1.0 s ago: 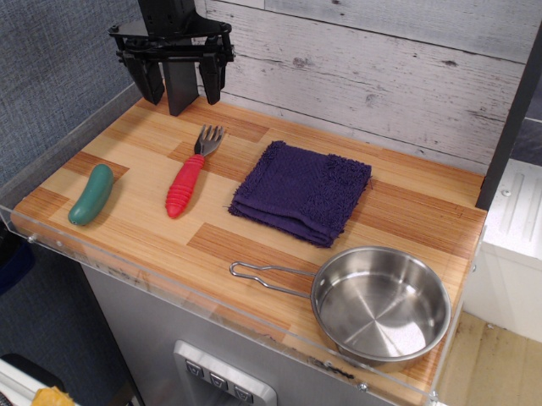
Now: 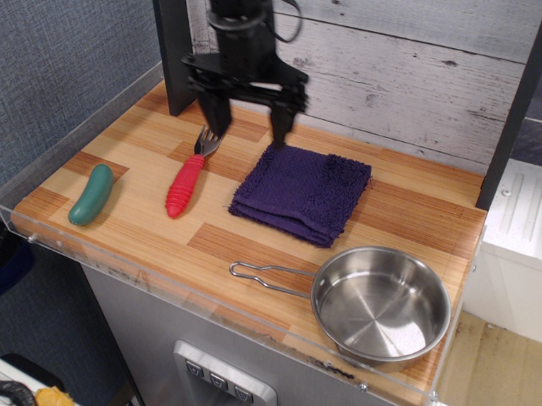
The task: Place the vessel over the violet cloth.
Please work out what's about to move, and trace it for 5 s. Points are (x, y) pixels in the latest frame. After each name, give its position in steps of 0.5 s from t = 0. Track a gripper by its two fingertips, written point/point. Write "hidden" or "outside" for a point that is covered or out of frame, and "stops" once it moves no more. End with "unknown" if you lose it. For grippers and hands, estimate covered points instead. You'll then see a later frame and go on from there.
steel pan with wire handle: (376, 307) (376, 307) (376, 307) (376, 307) (376, 307) (376, 308) (375, 309) (359, 244) (342, 175) (320, 161) (313, 168)
black robot gripper: (219, 134)/(279, 145) (267, 181)/(324, 211) (303, 231)/(357, 269) (316, 244)/(355, 282) (324, 249)/(349, 282) (331, 260)/(344, 277) (333, 264)/(344, 277) (314, 202)/(325, 215) (297, 139)/(307, 152) (279, 128)/(288, 141) (274, 138)/(284, 150)

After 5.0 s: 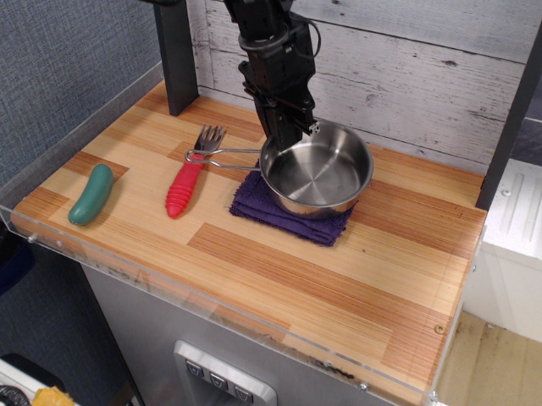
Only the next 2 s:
black robot gripper: (274, 138)/(284, 150) (272, 145)/(289, 156) (263, 146)/(296, 166) (256, 111)/(293, 133) (251, 79)/(290, 103)

